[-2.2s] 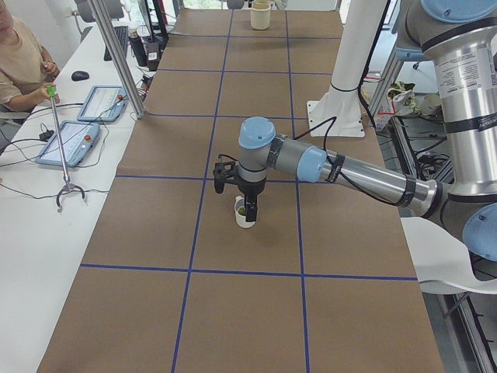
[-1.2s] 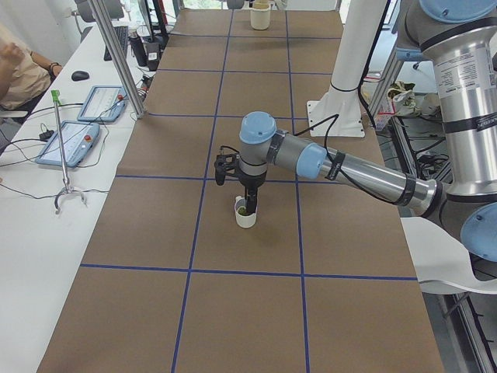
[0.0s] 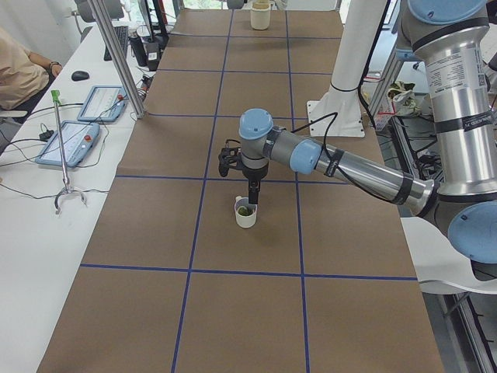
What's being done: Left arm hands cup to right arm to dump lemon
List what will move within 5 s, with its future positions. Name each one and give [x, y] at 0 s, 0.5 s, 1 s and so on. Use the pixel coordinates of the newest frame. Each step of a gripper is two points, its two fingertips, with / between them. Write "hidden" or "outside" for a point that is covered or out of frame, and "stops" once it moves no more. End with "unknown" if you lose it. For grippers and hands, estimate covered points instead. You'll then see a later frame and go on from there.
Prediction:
white cup with handle: [245, 212] [245, 212] [245, 212] [245, 212] [245, 212] [245, 212] [245, 212] [245, 212] [245, 212] [245, 212] [246, 197]
robot's left gripper: [253, 202]/[256, 179] [254, 195]/[257, 173] [253, 193]/[257, 171] [251, 190]/[256, 169] [251, 199]/[257, 179] [250, 210]/[255, 191] [246, 217]/[252, 197] [241, 224]/[248, 206] [238, 225]/[245, 207] [236, 226]/[243, 209] [238, 221]/[241, 215]

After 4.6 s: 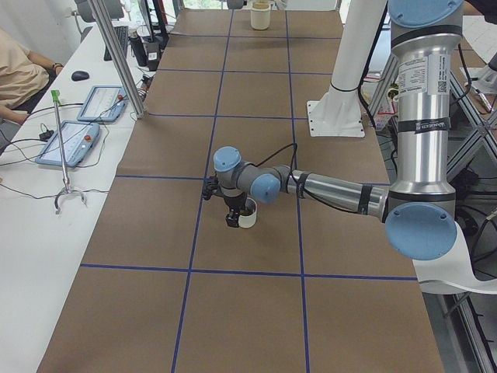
white cup with handle: [245, 212] [246, 196] [246, 179] [239, 145] [230, 109] [223, 95] [226, 89] [232, 86] [238, 83] [241, 81] [244, 81]
robot's left gripper: [236, 226]/[243, 210] [238, 219]/[240, 214] [242, 187]/[242, 186] [231, 141]/[231, 141] [231, 111]/[231, 111] [226, 95]/[226, 94] [222, 85]/[222, 85] [234, 81]/[234, 81] [242, 79]/[241, 79] [247, 77]/[246, 77] [249, 77]/[249, 76]
robot's right gripper: [245, 5]/outside [245, 6]/[242, 0] [245, 6]/[242, 2] [243, 10]/[239, 6] [236, 34]/[232, 31] [237, 58]/[231, 55] [253, 80]/[246, 74] [255, 87]/[249, 78] [251, 85]/[245, 75] stops

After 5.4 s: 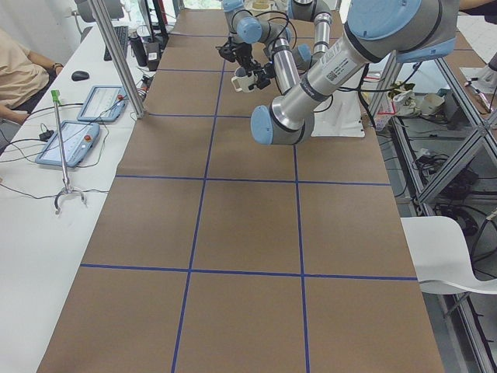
white cup with handle: [245, 80] [246, 77] [247, 74] [247, 66] hidden hidden hidden hidden hidden hidden hidden
robot's left gripper: [250, 77]/[249, 76] [250, 76]/[250, 76] [254, 70]/[248, 65] [256, 66]/[243, 56] [256, 68]/[244, 58] [257, 68]/[244, 59] [257, 68]/[244, 59] [257, 70]/[244, 60] [256, 70]/[243, 61] [254, 70]/[241, 60] [252, 69]/[239, 60]
robot's right gripper: [247, 88]/[242, 77] [246, 88]/[241, 78] [247, 87]/[242, 78] [247, 68]/[244, 62] [250, 35]/[247, 35] [258, 14]/[256, 19] [259, 4]/[258, 13] outside/[258, 11] outside/[259, 7] stops

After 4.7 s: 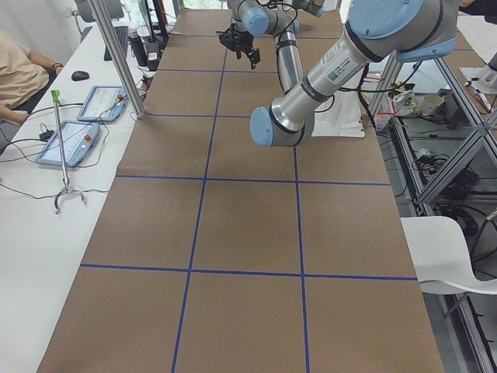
white cup with handle: hidden hidden hidden hidden hidden hidden hidden [237, 57] [239, 71] [240, 82] [242, 81]
robot's left gripper: [253, 69]/[240, 60] [252, 69]/[239, 59] [251, 68]/[238, 58] [250, 69]/[237, 59] [250, 70]/[237, 60] [251, 72]/[237, 62] [251, 74]/[239, 63] [252, 81]/[242, 70] [254, 81]/[244, 71] [250, 76]/[242, 64] [248, 78]/[239, 68]
robot's right gripper: outside/[260, 4] outside/[261, 3] outside/[261, 2] outside/[261, 2] [253, 2]/[255, 16] [246, 10]/[248, 24] [241, 31]/[241, 40] [236, 61]/[235, 63] [238, 85]/[236, 80] [238, 91]/[237, 83] [241, 89]/[240, 81]

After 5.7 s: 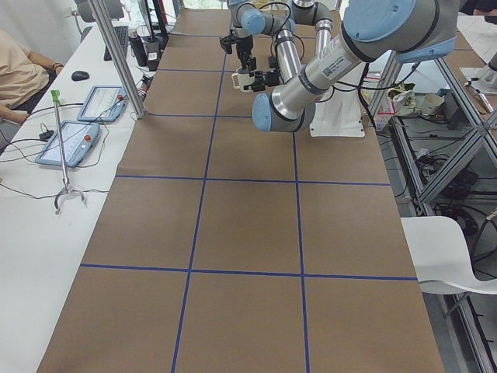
white cup with handle: [244, 80] [245, 79] [246, 78] [246, 78] [246, 78] [247, 77] [249, 84] [252, 94] [251, 113] [241, 155] [235, 190]
robot's left gripper: [251, 77]/[245, 70] [256, 76]/[250, 69] [254, 76]/[249, 70] [253, 78]/[249, 72] [253, 77]/[251, 75] [252, 75]/[252, 75] [252, 70]/[252, 70] [252, 74]/[252, 74] [257, 114]/[257, 114] [244, 159]/[244, 159] [232, 198]/[232, 197]
robot's right gripper: [242, 87]/[242, 79] [242, 86]/[242, 78] [244, 86]/[243, 78] [244, 86]/[244, 78] [244, 86]/[244, 78] [245, 87]/[244, 78] [247, 89]/[246, 79] [244, 90]/[243, 80] [235, 83]/[231, 74] [228, 57]/[223, 50] [231, 27]/[225, 20]

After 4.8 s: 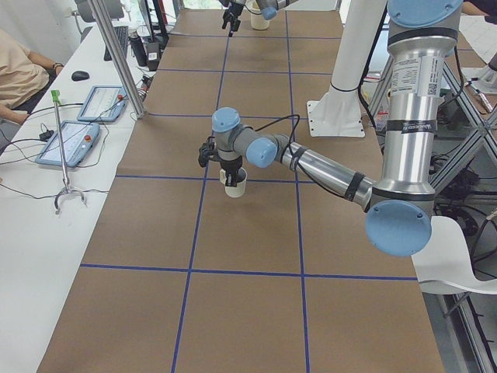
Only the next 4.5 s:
white cup with handle: [235, 183] [235, 205] [235, 210] [236, 213] [237, 215] [237, 215] hidden hidden hidden hidden
robot's left gripper: [234, 187]/[234, 186] [233, 211]/[233, 210] [234, 216]/[235, 211] [227, 213]/[230, 194] [228, 234]/[233, 210] [238, 252]/[241, 226] [246, 258]/[247, 231] [239, 254]/[240, 227] [241, 256]/[242, 229] [242, 267]/[243, 240]
robot's right gripper: [229, 36]/[223, 29] [237, 21]/[231, 15] [240, 20]/[235, 14] [241, 16]/[238, 11] [245, 7]/[242, 1] [248, 2]/outside [249, 2]/outside [249, 4]/outside stops

